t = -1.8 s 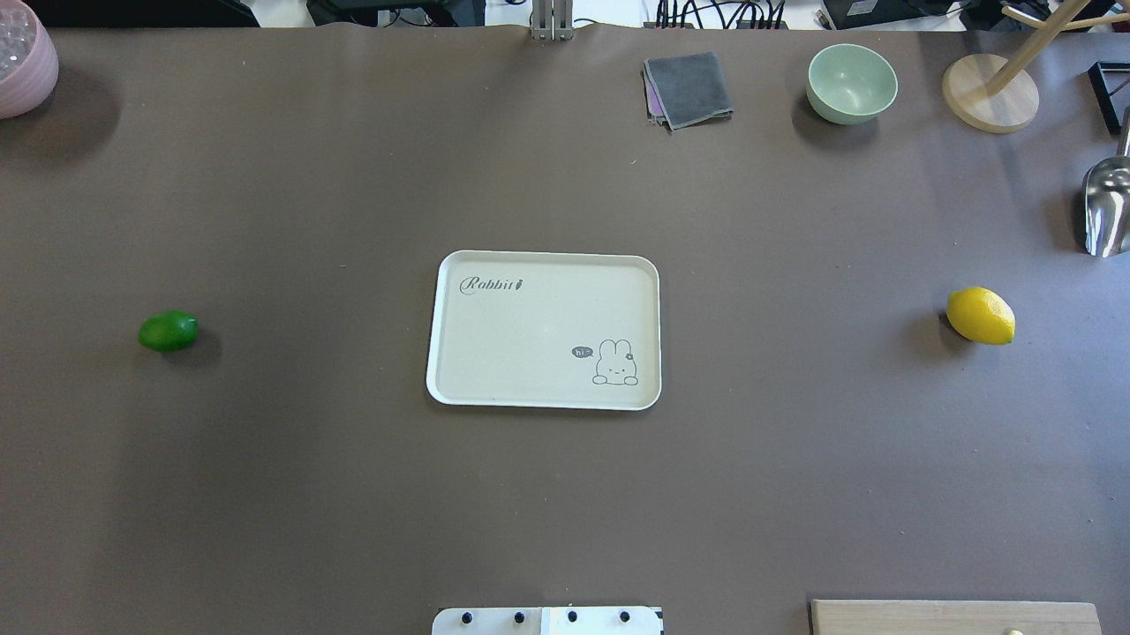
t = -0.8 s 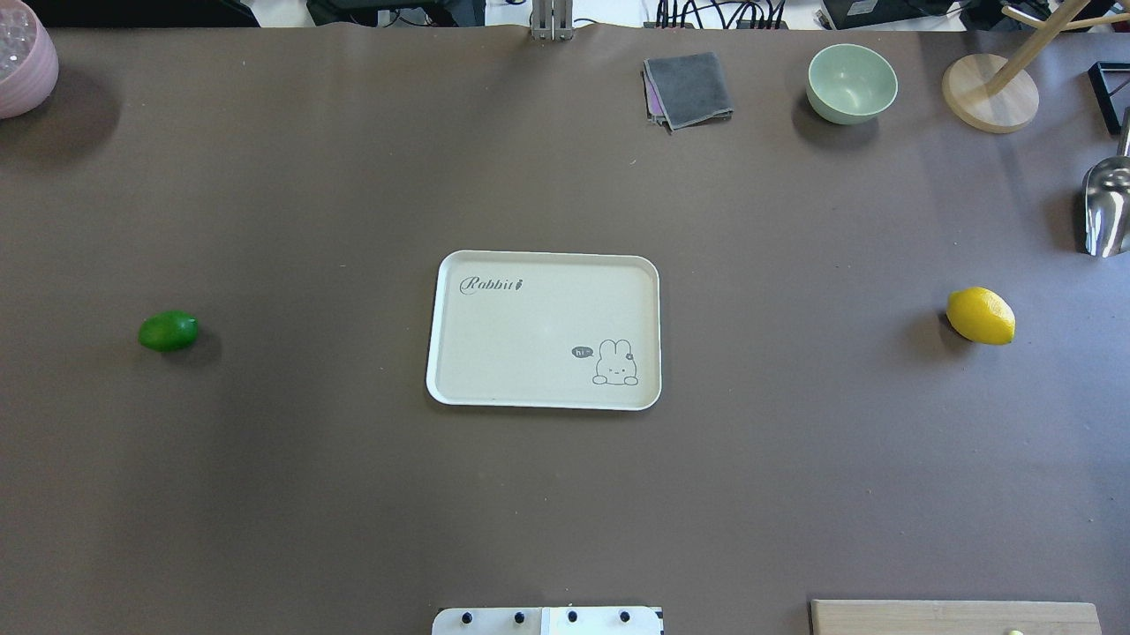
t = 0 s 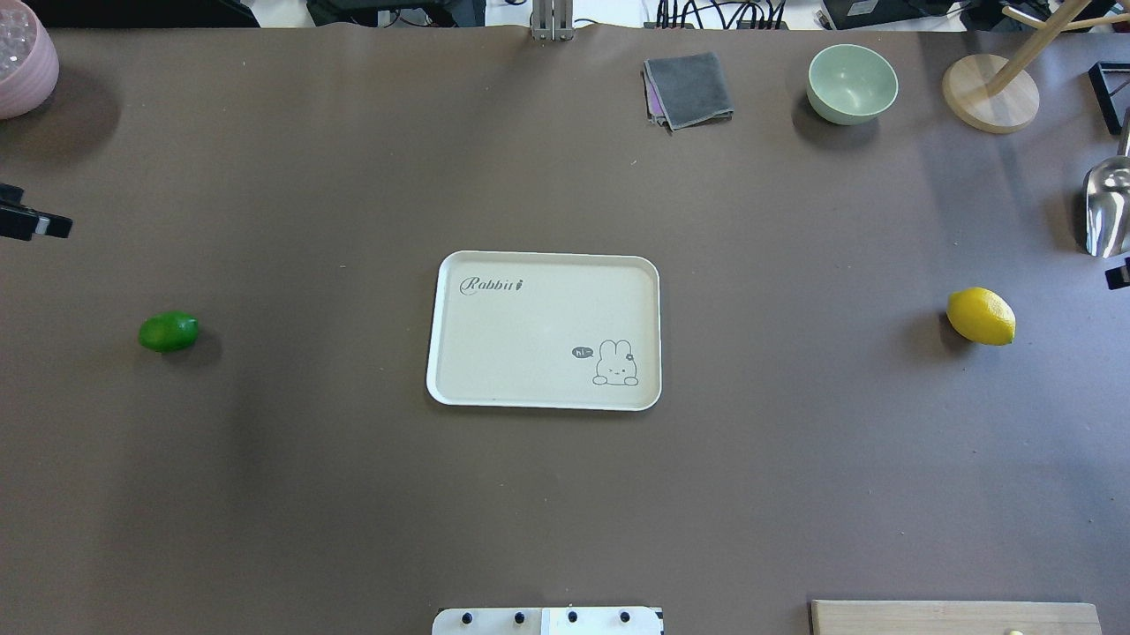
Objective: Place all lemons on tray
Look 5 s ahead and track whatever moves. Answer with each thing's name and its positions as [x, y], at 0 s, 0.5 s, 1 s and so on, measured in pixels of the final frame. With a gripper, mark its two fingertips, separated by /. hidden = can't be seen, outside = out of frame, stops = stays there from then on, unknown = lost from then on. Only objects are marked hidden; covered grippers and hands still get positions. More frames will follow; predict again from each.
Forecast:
green lime: [168, 330] [168, 330] [168, 330] [168, 330] [170, 330] [198, 320] [282, 320] [391, 327] [487, 334] stops
robot's left gripper: [22, 199]/[67, 228] [133, 272]/[180, 300] [131, 279]/[178, 309] [147, 292]/[190, 324] [152, 309]/[193, 341] [189, 316]/[214, 336] [307, 284]/[336, 296] [454, 312]/[486, 320] [439, 281]/[491, 295] [308, 243]/[354, 258] [275, 241]/[320, 259]
robot's right gripper: [1116, 283]/outside [1039, 297]/[1110, 290] [1035, 298]/[1106, 290] [1035, 297]/[1105, 289] [1035, 297]/[1105, 289] [1034, 297]/[1104, 289] [1032, 298]/[1103, 289] [1030, 300]/[1101, 290] [1021, 298]/[1091, 286] [1026, 308]/[1092, 288] [972, 307]/[1031, 284]

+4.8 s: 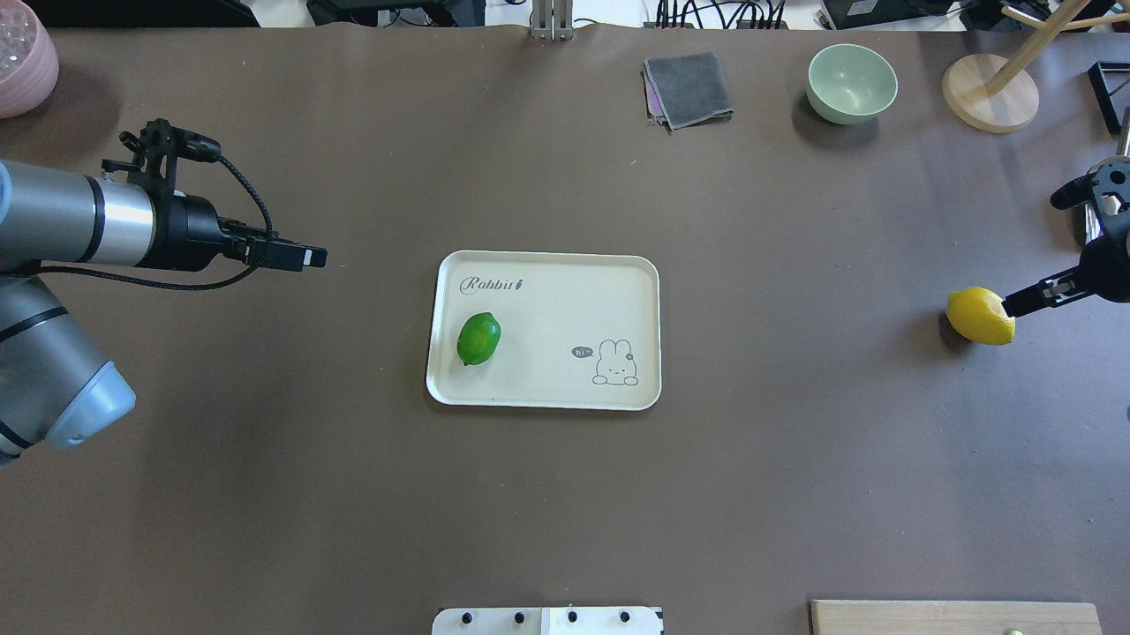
yellow lemon: [980, 316] [980, 316] [973, 309] [961, 298] [940, 288] [783, 291] [671, 300] [613, 302] [600, 297] stops
robot's left gripper: [279, 241]/[324, 258] [275, 241]/[320, 259] [275, 241]/[320, 258] [275, 241]/[320, 259] [277, 242]/[322, 260] [281, 241]/[326, 259] [282, 242]/[327, 259] [282, 242]/[327, 259] [280, 243]/[325, 260] [249, 227]/[294, 245] [131, 167]/[177, 198]
robot's right gripper: [1005, 309]/[1063, 289] [957, 312]/[1015, 288] [961, 328]/[1017, 301] [959, 334]/[999, 314] [913, 304]/[957, 293] [757, 297]/[801, 305] [647, 306]/[691, 319] [589, 301]/[635, 317] [601, 274]/[670, 293] [779, 251]/[860, 246] [1008, 243]/[1087, 224]

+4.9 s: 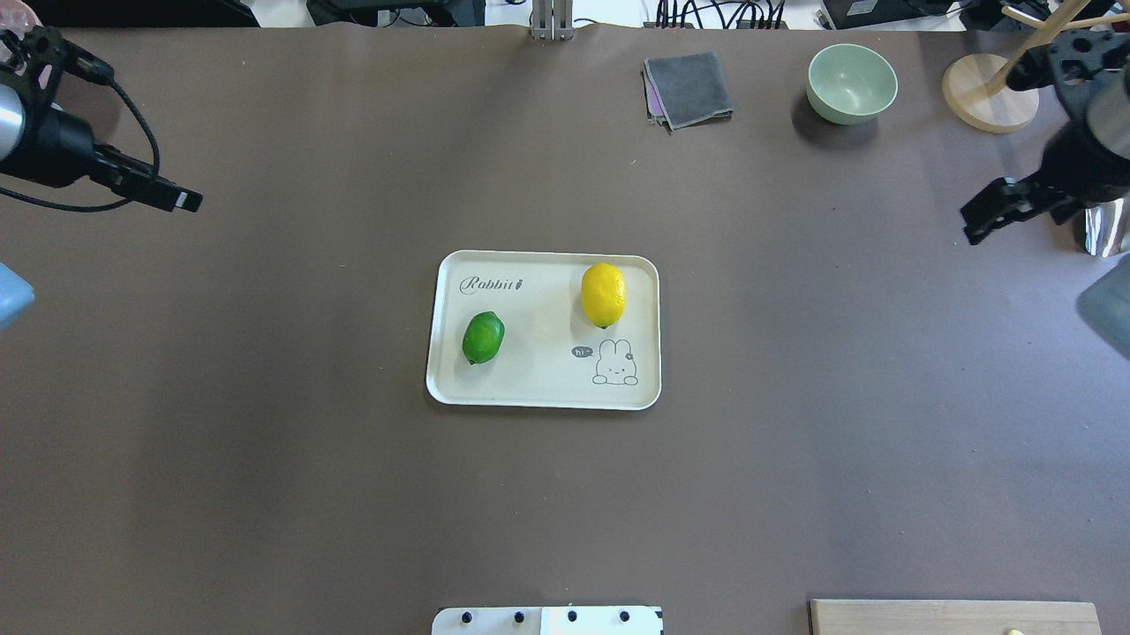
robot's left gripper: [152, 176]/[198, 205] [12, 125]/[59, 162] outside outside outside outside stops
robot's right gripper: [970, 240]/[1050, 221] outside outside outside outside outside outside outside outside stops

